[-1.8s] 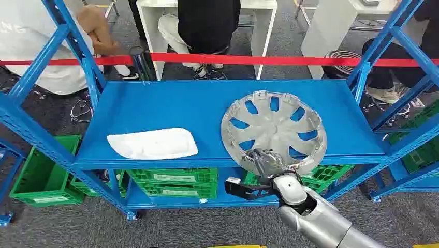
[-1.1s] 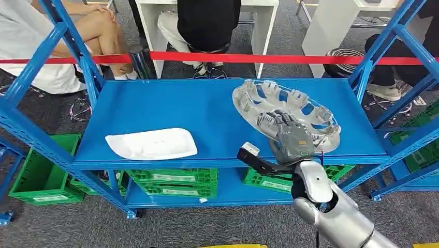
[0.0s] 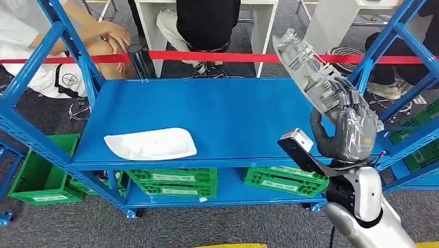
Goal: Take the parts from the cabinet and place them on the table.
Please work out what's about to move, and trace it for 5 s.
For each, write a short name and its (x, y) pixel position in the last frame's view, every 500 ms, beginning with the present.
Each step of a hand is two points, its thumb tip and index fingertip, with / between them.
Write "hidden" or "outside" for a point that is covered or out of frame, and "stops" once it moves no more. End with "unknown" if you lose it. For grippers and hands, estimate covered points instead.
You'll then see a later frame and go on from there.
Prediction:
silver wheel cover: (325, 88) (335, 96) (334, 98) (336, 96) (344, 88) (357, 83) (367, 79) (358, 78) (339, 77) (327, 77) (322, 79)
right robot hand: (318, 104)/(332, 81) (335, 129)/(357, 103) (334, 138)/(358, 112) (337, 145)/(365, 120) (348, 150)/(381, 126) (373, 159)/(406, 142) (394, 167)/(427, 154) (390, 163)/(421, 149) (375, 155)/(405, 138) (364, 155)/(396, 133) (359, 156)/(391, 132)

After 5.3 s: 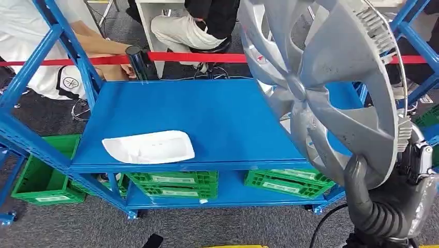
silver wheel cover: (320, 79) (317, 77) (319, 76) (323, 77) (328, 79) (334, 88) (348, 89) (356, 88) (353, 84) (350, 80) (349, 82)
right robot hand: (357, 157)/(390, 133) (350, 152)/(384, 127) (353, 152)/(386, 127) (355, 152)/(389, 127) (358, 155)/(394, 130) (362, 158)/(396, 134) (376, 156)/(409, 134) (383, 153)/(416, 132) (382, 148)/(415, 128) (380, 143)/(413, 123) (380, 146)/(412, 124)

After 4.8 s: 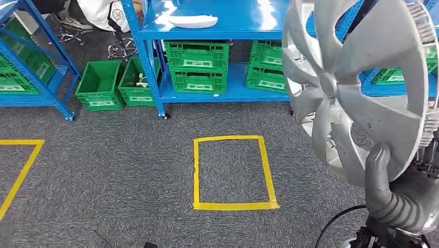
silver wheel cover: (350, 80) (348, 85) (348, 85) (345, 84) (342, 84) (340, 84) (340, 85) (340, 87) (340, 88) (342, 89) (344, 90)
right robot hand: (382, 145)/(414, 123) (377, 147)/(409, 125) (377, 147)/(409, 125) (372, 146)/(404, 123) (368, 144)/(400, 121) (365, 143)/(397, 120) (365, 143)/(397, 121) (366, 144)/(398, 122) (367, 144)/(398, 122) (369, 146)/(400, 124) (372, 148)/(403, 125)

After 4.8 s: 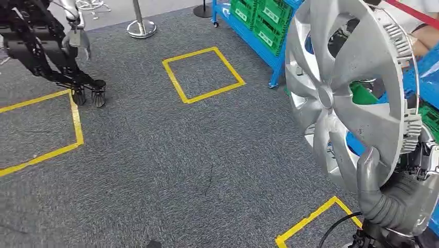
silver wheel cover: (344, 90) (344, 90) (344, 90) (339, 90) (326, 86) (315, 78) (290, 69) (273, 79) (258, 84) (258, 83) (261, 79)
right robot hand: (372, 148)/(403, 125) (372, 148)/(403, 125) (372, 147)/(403, 125) (367, 146)/(397, 124) (356, 142)/(383, 118) (345, 133)/(372, 106) (322, 125)/(347, 95) (307, 132)/(330, 101) (295, 136)/(317, 104) (292, 133)/(315, 102) (291, 129)/(316, 99)

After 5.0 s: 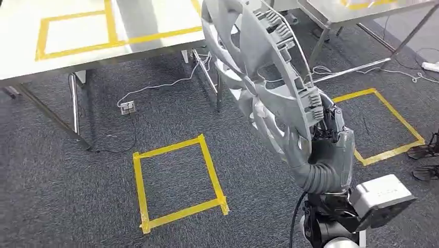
silver wheel cover: (261, 79) (262, 79) (263, 78) (263, 77) (263, 77) (263, 77) (265, 77) (261, 78) (237, 86) (202, 101) (180, 109)
right robot hand: (291, 129)/(316, 99) (293, 128)/(318, 97) (295, 127)/(321, 96) (297, 127)/(322, 95) (296, 127)/(322, 95) (296, 126)/(322, 94) (299, 125)/(324, 93) (297, 126)/(320, 94) (283, 132)/(301, 99) (265, 139)/(273, 103) (255, 143)/(257, 105)

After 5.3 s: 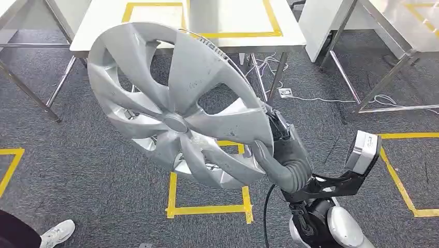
silver wheel cover: (180, 108) (181, 107) (184, 106) (187, 105) (192, 104) (201, 104) (216, 98) (242, 77) (251, 71) stops
right robot hand: (257, 143)/(258, 104) (258, 142)/(259, 103) (259, 142)/(261, 104) (261, 141)/(263, 105) (263, 141)/(266, 106) (269, 142)/(275, 108) (283, 140)/(292, 109) (311, 132)/(326, 104) (321, 126)/(337, 99) stops

